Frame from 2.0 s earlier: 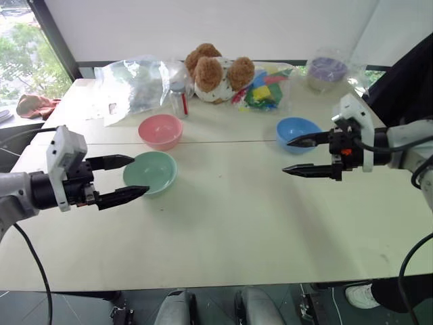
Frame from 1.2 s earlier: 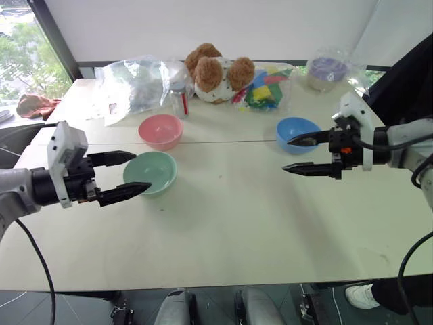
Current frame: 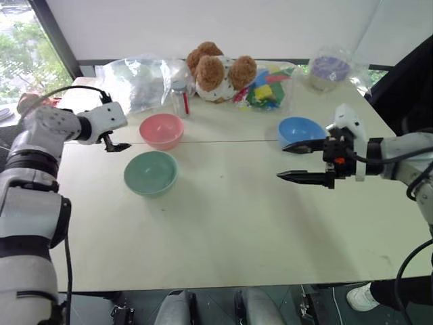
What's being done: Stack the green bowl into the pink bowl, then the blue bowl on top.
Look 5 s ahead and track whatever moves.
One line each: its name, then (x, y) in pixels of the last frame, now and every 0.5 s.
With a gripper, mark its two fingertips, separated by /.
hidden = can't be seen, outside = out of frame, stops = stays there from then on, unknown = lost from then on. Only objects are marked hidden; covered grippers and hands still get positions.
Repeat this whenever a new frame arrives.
pink bowl: (161, 132) (161, 132) (160, 127) (169, 92) (209, 95) (258, 173) (245, 190) (242, 194) stops
left gripper: (122, 124)/(132, 145) (146, 127)/(148, 150) (150, 135)/(151, 141) (162, 109)/(163, 115) (194, 114)/(197, 121) (239, 175)/(235, 180) (230, 186)/(220, 191) (232, 165)/(203, 180) (196, 120)/(183, 149) (160, 130)/(159, 161) (147, 174)/(144, 207)
right gripper: (281, 150)/(276, 175) (282, 146)/(275, 171) (277, 137)/(271, 162) (279, 138)/(272, 163) (292, 141)/(283, 167) (323, 152)/(309, 177) (322, 154)/(306, 179) (316, 151)/(302, 176) (307, 148)/(294, 173) (296, 145)/(285, 169) (292, 143)/(282, 167)

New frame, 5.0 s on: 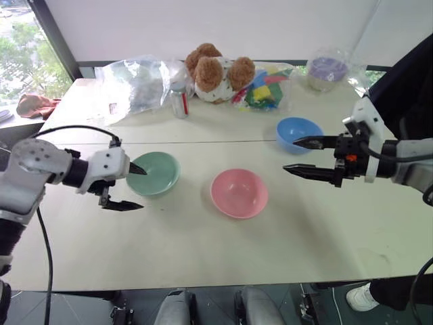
green bowl: (152, 174) (160, 167) (179, 149) (226, 157) (244, 180) (239, 191) stops
blue bowl: (300, 135) (300, 135) (300, 135) (300, 135) (300, 135) (300, 135) (300, 135) (300, 135) (297, 133) (281, 126) (247, 178)
left gripper: (147, 174)/(144, 207) (157, 177)/(160, 203) (172, 161)/(180, 178) (212, 167)/(217, 182) (235, 176)/(228, 196) (248, 156)/(228, 189) (189, 136)/(191, 162) (177, 150)/(184, 180) stops
right gripper: (292, 143)/(282, 167) (291, 154)/(284, 179) (293, 154)/(286, 179) (310, 152)/(299, 177) (324, 153)/(310, 178) (321, 153)/(306, 177) (317, 147)/(302, 168) (290, 135)/(279, 152) (290, 140)/(282, 150) (289, 139)/(281, 150) (257, 188)/(259, 206)

